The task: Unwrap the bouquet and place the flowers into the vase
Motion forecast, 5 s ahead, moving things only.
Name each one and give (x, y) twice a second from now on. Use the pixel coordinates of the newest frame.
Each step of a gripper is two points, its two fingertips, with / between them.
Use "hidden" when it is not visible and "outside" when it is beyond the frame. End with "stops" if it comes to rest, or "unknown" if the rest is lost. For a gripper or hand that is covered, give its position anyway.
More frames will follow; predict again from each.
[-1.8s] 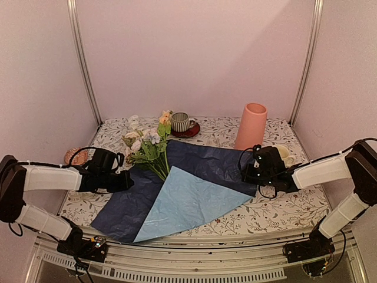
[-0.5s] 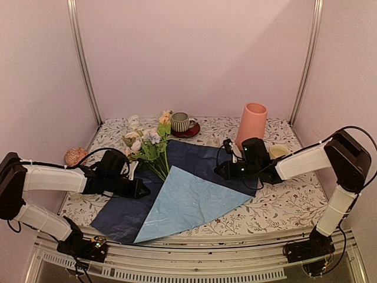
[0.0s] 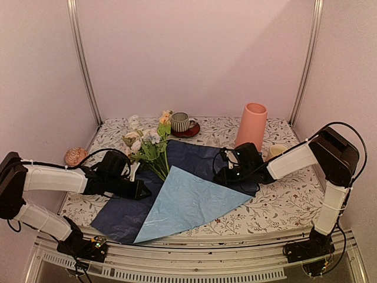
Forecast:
blue wrapping paper: (175, 190) (175, 190) (176, 190) (180, 196) (185, 201) (187, 203) stops
robot's left gripper: (151, 194)/(151, 194) (162, 206)/(162, 206) (182, 219)/(182, 219) (182, 238)/(182, 239) (178, 248)/(179, 248) (178, 238)/(179, 239) (174, 238)/(175, 240) (166, 199)/(168, 201) (138, 173)/(157, 174) (129, 179)/(148, 173) (131, 179)/(150, 173)
robot's right gripper: (214, 179)/(214, 179) (215, 179)/(215, 179) (215, 179)/(215, 179) (211, 171)/(212, 171) (202, 200)/(202, 200) (216, 229)/(216, 229) (217, 228)/(217, 228) (212, 202)/(212, 202) (206, 161)/(207, 161) (203, 154)/(206, 153) (202, 164)/(208, 161)

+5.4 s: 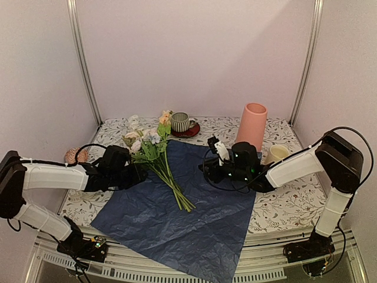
robot's left gripper: (137, 178)/(147, 173) (147, 173)/(156, 168) (151, 173)/(157, 168) (154, 173)/(158, 170) (155, 175)/(158, 172) (159, 172)/(160, 171) (145, 161)/(145, 161) (144, 167)/(147, 165) (151, 168)/(155, 166) (151, 168)/(156, 165) (157, 175)/(162, 172)
robot's right gripper: (199, 167)/(204, 163) (198, 166)/(203, 163) (197, 166)/(202, 163) (197, 167)/(202, 163) (197, 167)/(202, 163) (197, 166)/(202, 163) (197, 167)/(202, 163) (191, 168)/(196, 164) (183, 177)/(186, 173) (181, 182)/(184, 178) (181, 181)/(185, 178)

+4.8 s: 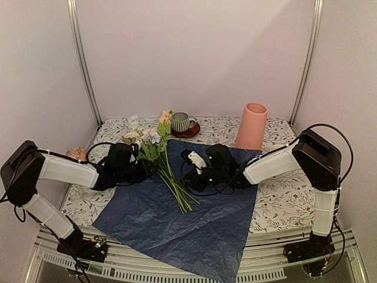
stem with two orange roses: (148, 165) (148, 165) (148, 165) (148, 165) (148, 165) (148, 165) (148, 165) (148, 165) (147, 165) (144, 166) (134, 161)
cream flower with long green stem: (150, 160) (150, 160) (150, 160) (150, 160) (150, 160) (150, 160) (150, 160) (150, 160) (149, 161) (146, 161) (139, 164)
robot's left gripper: (152, 171)/(157, 168) (164, 179)/(168, 176) (166, 178)/(169, 176) (158, 183)/(161, 181) (158, 184)/(161, 181) (159, 184)/(162, 182) (160, 185)/(164, 182) (163, 184)/(167, 180) (165, 181)/(168, 179) (159, 179)/(159, 179) (144, 176)/(144, 176)

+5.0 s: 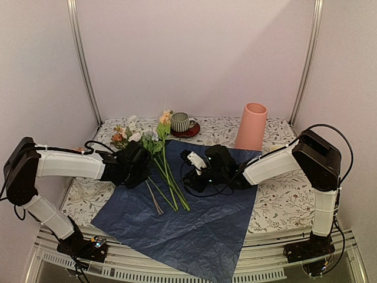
stem with two orange roses: (133, 160) (117, 155) (96, 123) (117, 99) (139, 88) (152, 90) (157, 93) (161, 94) (166, 96) (170, 98) (175, 98)
robot's left gripper: (143, 175)/(144, 175) (129, 170)/(129, 170) (113, 149)/(113, 149) (129, 134)/(129, 134) (151, 137)/(151, 137) (160, 142)/(160, 142) (163, 145)/(163, 145) (163, 146)/(163, 146) (167, 149)/(167, 149) (171, 151)/(171, 151) (172, 151)/(172, 153)
robot's right gripper: (181, 181)/(185, 178) (181, 181)/(185, 177) (183, 179)/(187, 175) (183, 166)/(187, 161) (182, 140)/(186, 133) (180, 140)/(183, 132) (177, 139)/(183, 125) (176, 141)/(182, 126) (176, 138)/(180, 130) (170, 133)/(172, 128) (168, 137)/(168, 136)

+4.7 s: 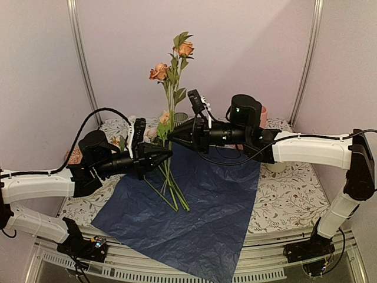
stem with two orange roses: (172, 99) (178, 97) (228, 54) (244, 43) (259, 34) (264, 52) (256, 90) (252, 93) stops
robot's left gripper: (172, 152)/(172, 152) (169, 144)/(175, 160) (154, 131)/(165, 149) (147, 128)/(160, 144) (148, 129)/(160, 145) (149, 130)/(162, 147) (149, 133)/(163, 148) (142, 143)/(159, 148) (134, 161)/(148, 156) (131, 173)/(142, 166) (134, 174)/(146, 167)
robot's right gripper: (168, 137)/(168, 134) (174, 132)/(175, 132) (214, 97)/(215, 97) (247, 55)/(248, 54) (259, 55)/(260, 54) (261, 71)/(262, 71) (250, 92)/(265, 94) (255, 82)/(268, 83) (221, 102)/(230, 96) (201, 130)/(208, 123) (199, 138)/(212, 131)

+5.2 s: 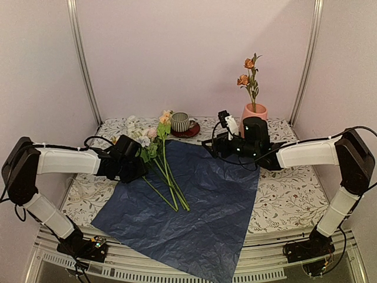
cream flower with long green stem: (134, 166) (134, 166) (134, 166) (134, 166) (131, 163) (126, 159) (118, 158) (114, 173) (130, 190) stops
robot's left gripper: (136, 175)/(147, 169) (137, 176)/(147, 171) (139, 175)/(148, 171) (139, 177)/(145, 174) (139, 177)/(140, 177) (130, 167)/(131, 167) (116, 167)/(117, 167) (108, 151)/(110, 150) (122, 138)/(124, 137) (118, 176)/(130, 168) (126, 193)/(134, 187)

